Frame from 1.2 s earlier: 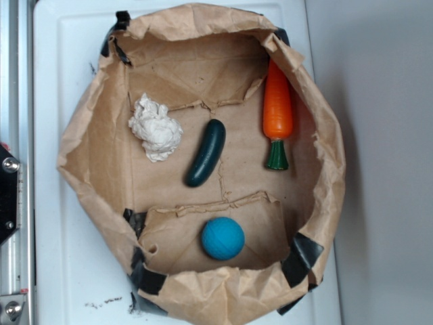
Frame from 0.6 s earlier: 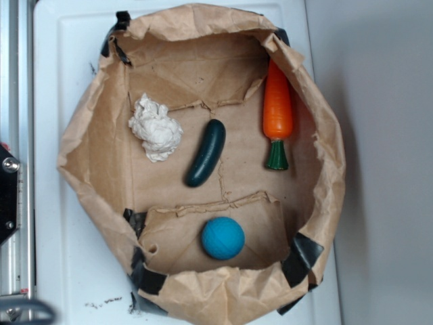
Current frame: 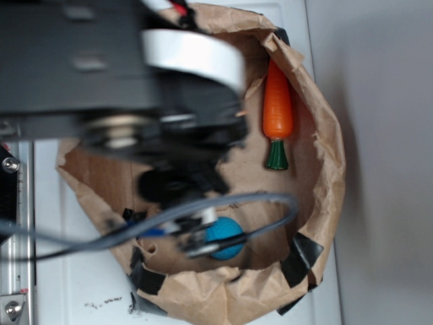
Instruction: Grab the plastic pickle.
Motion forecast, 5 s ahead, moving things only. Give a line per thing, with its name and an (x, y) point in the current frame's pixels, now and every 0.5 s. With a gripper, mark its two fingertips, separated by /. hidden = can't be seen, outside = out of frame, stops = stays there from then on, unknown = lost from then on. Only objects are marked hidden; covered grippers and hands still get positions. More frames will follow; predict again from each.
crumpled white paper: hidden (156, 129) (156, 129) (156, 129) (156, 129) (156, 129) (156, 129) (156, 129) hidden (156, 125) (147, 133)
black robot gripper: (193, 215)/(177, 122) (212, 209)/(202, 118) (227, 205)/(212, 116) (250, 199)/(226, 118) (263, 195)/(233, 118) (259, 196)/(231, 117) (247, 179)/(208, 101) (244, 171)/(203, 99) (242, 176)/(199, 110) (236, 179)/(192, 117) (223, 181)/(179, 129)

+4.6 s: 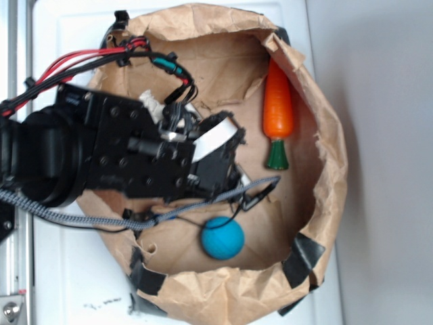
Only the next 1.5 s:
crumpled white paper: (156, 125) (147, 133) hidden hidden
black robot gripper: (235, 179)/(190, 118) (223, 182)/(181, 131) (225, 186)/(191, 142) (226, 189)/(201, 153)

